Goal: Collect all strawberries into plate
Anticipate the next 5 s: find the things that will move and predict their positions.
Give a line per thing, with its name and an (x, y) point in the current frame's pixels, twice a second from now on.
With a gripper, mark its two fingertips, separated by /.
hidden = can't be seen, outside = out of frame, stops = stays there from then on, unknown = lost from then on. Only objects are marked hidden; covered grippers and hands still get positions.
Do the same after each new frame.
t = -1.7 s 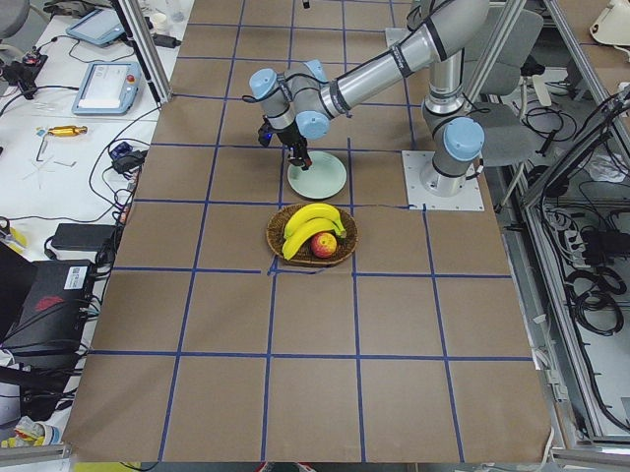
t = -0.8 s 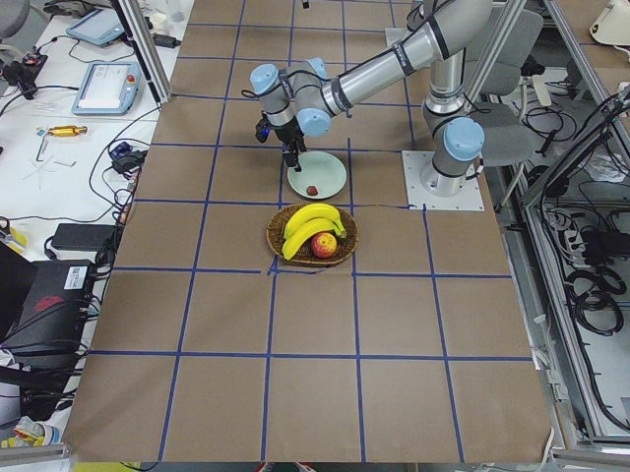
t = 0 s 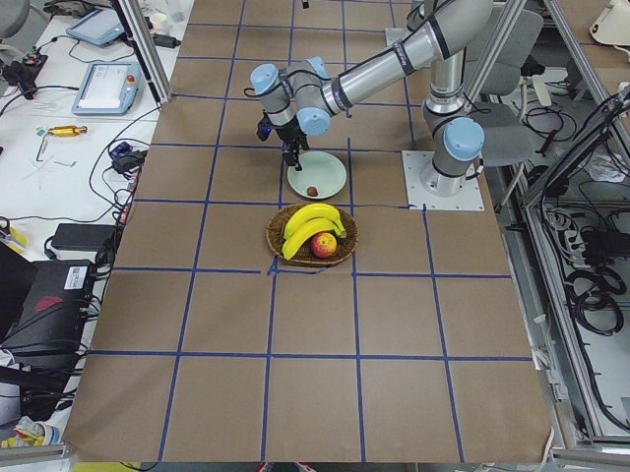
robot's left gripper: (300, 170)/(308, 151) (293, 164)/(303, 145) (286, 159)/(291, 140) (284, 142)/(286, 124) (289, 127)/(290, 109) (293, 125)/(295, 106) (295, 124)/(296, 106) (299, 123)/(301, 107) stops

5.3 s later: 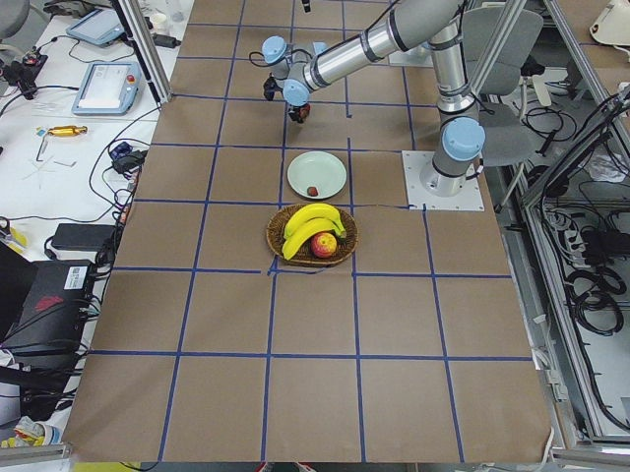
red strawberry: (302, 114) (302, 114) (302, 114) (301, 117) (299, 123) (305, 146) (313, 170) (322, 183) (326, 190) stops
robot's left gripper: (301, 122)/(304, 108) (301, 124)/(304, 111) (303, 124)/(306, 113) (302, 121)/(304, 115) (300, 127)/(302, 121) (306, 156)/(309, 150) (313, 175)/(316, 168) (303, 168)/(311, 151) (300, 135)/(304, 117) (303, 118)/(305, 99) (304, 114)/(306, 95)

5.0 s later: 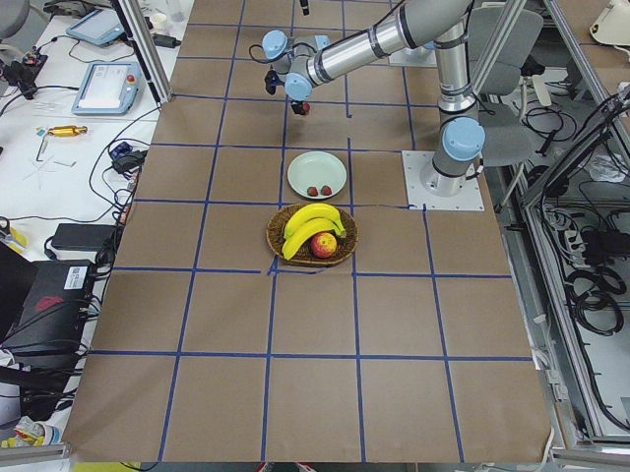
red strawberry: (306, 107) (306, 107) (306, 107) (306, 107) (304, 113) (301, 122) (298, 131) (300, 144) (304, 158) (306, 166) (304, 165)
robot's left gripper: (304, 114)/(306, 95) (305, 116)/(306, 99) (307, 115)/(308, 100) (308, 112)/(308, 104) (307, 111)/(308, 104) (299, 110)/(301, 104) (298, 134)/(300, 128) (305, 161)/(308, 155) (313, 168)/(317, 158) (302, 161)/(311, 142) (299, 132)/(308, 114)

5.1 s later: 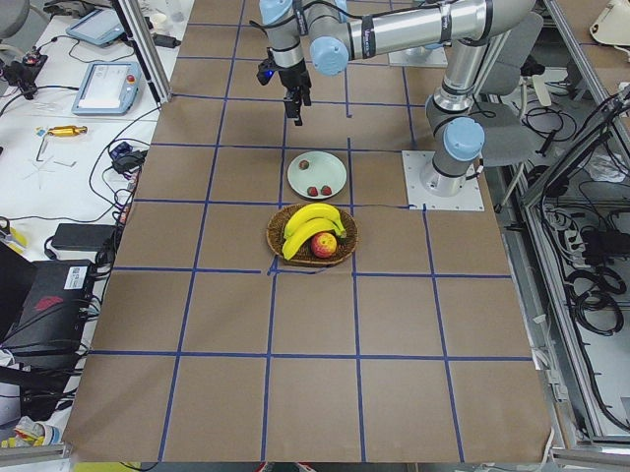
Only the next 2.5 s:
robot's left gripper: (300, 126)/(308, 107) (296, 110)/(297, 92) (296, 98)/(297, 79) (300, 89)/(301, 69) stops
robot's right gripper: (304, 13)/(302, 0) outside outside outside stops

